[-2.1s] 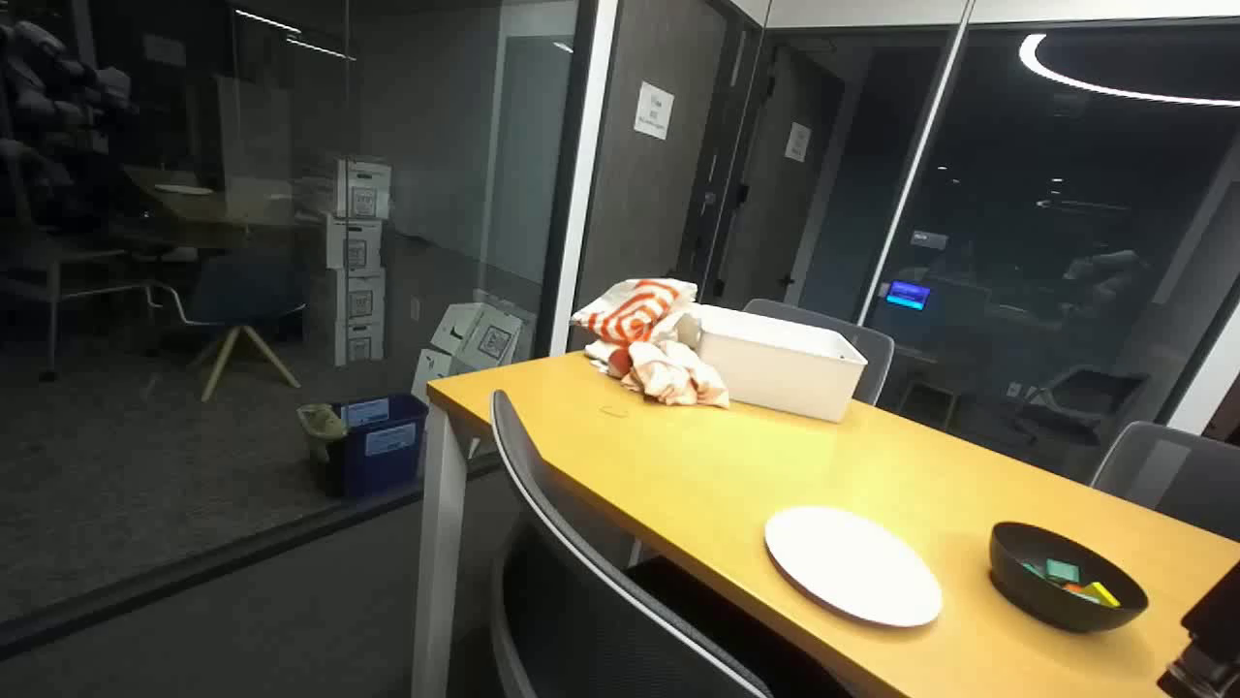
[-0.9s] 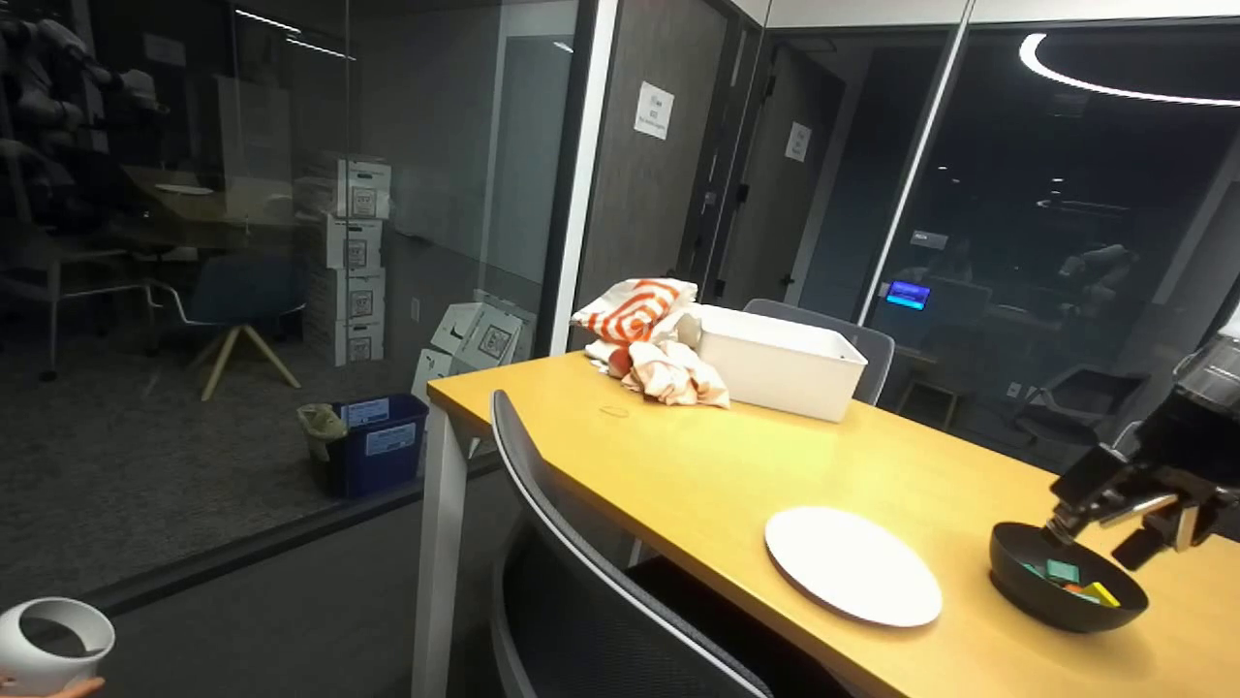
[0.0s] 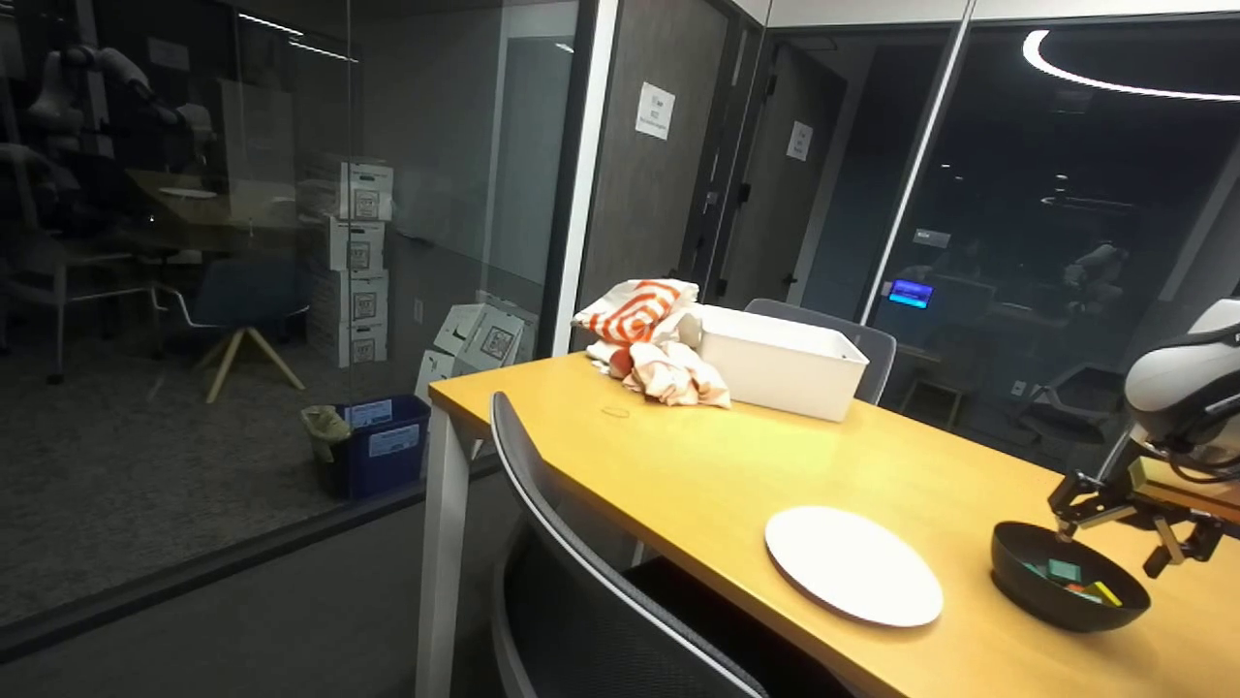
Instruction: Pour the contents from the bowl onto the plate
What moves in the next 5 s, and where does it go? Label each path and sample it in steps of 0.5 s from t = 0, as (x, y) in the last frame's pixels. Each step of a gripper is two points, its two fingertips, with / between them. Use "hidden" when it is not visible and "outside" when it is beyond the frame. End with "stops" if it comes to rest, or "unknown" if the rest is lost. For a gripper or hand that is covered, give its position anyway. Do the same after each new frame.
black bowl: (1068, 576) (1068, 576) (1068, 576) (1068, 576) (1057, 573) (1036, 567) (1049, 561) (1042, 541) (1015, 515) (973, 498) (941, 497)
dark green cube: (1037, 576) (1037, 576) (1037, 576) (1037, 576) (1024, 573) (999, 568) (1009, 574) (1001, 561) (975, 540) (935, 532) (905, 534)
grey-green block: (1062, 574) (1062, 574) (1062, 574) (1062, 573) (1049, 567) (1025, 559) (1023, 555) (1005, 540) (976, 517) (932, 507) (899, 509)
grey-green block: (1081, 597) (1081, 597) (1081, 597) (1080, 597) (1067, 594) (1044, 588) (1049, 586) (1037, 571) (1013, 548) (974, 535) (942, 535)
orange ring: (1079, 589) (1079, 589) (1079, 589) (1078, 589) (1065, 585) (1042, 576) (1053, 569) (1039, 551) (1009, 526) (964, 514) (928, 515)
small yellow block: hidden hidden hidden hidden hidden (1019, 576) (1030, 573) (1019, 556) (1009, 543) hidden hidden
gripper: (1144, 572)/(1062, 545) (1193, 600)/(1105, 569) (1178, 607)/(1095, 578) (1171, 629)/(1101, 598) (1115, 612)/(1093, 602) (1090, 592)/(1073, 585) (1115, 564)/(1098, 562) (1116, 535)/(1098, 536) (1088, 501)/(1070, 503) (1030, 467)/(1013, 474) (995, 460)/(980, 470)

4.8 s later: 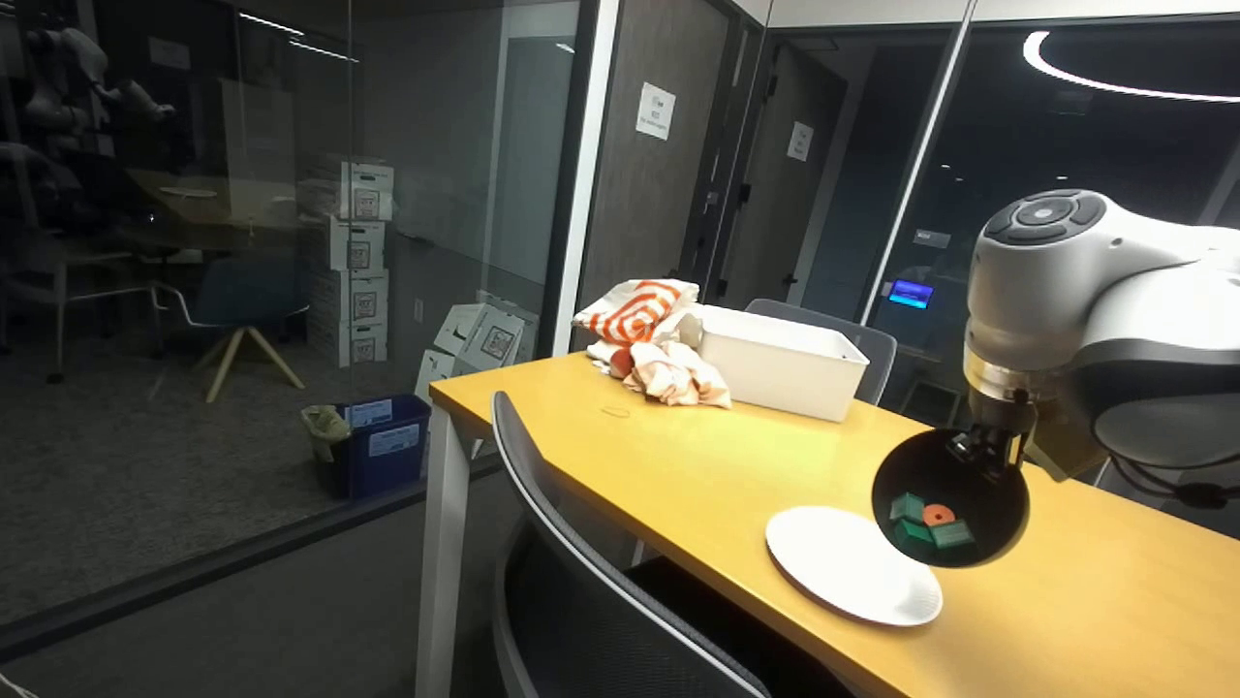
black bowl: (949, 498) (928, 495) (921, 480) (928, 472) (940, 465) (957, 461) (1044, 487) (1043, 533) (1005, 556) (969, 565) (959, 568)
white plate: (852, 566) (852, 566) (852, 566) (852, 566) (852, 566) (852, 566) (852, 566) (852, 566) (844, 564) (822, 558) (808, 554)
dark green cube: (913, 535) (893, 532) (870, 544) (854, 554) (849, 553) (816, 541) (816, 541) (816, 541) (812, 540) (794, 534) (781, 529)
grey-green block: (907, 510) (887, 508) (879, 500) (874, 514) (872, 535) (872, 535) (872, 535) (872, 535) (866, 534) (850, 533) (841, 533)
grey-green block: (951, 537) (929, 532) (915, 520) (916, 515) (911, 520) (880, 566) (880, 566) (880, 566) (872, 565) (849, 562) (835, 560)
orange ring: (938, 516) (914, 514) (902, 499) (886, 519) (872, 558) (847, 558) (847, 558) (847, 558) (841, 557) (821, 552) (808, 549)
small yellow block: hidden hidden hidden hidden (914, 496) (874, 545) (874, 545) (874, 545) (868, 544) (850, 542) (839, 541)
gripper: (1006, 461)/(991, 470) (979, 458)/(965, 467) (961, 435)/(946, 445) (977, 430)/(963, 440) (986, 422)/(971, 433) (990, 419)/(976, 429) (1105, 460)/(1086, 466) (1130, 523)/(1109, 525) (1076, 570)/(1058, 567) (1032, 593)/(999, 576) (1092, 574)/(1027, 547)

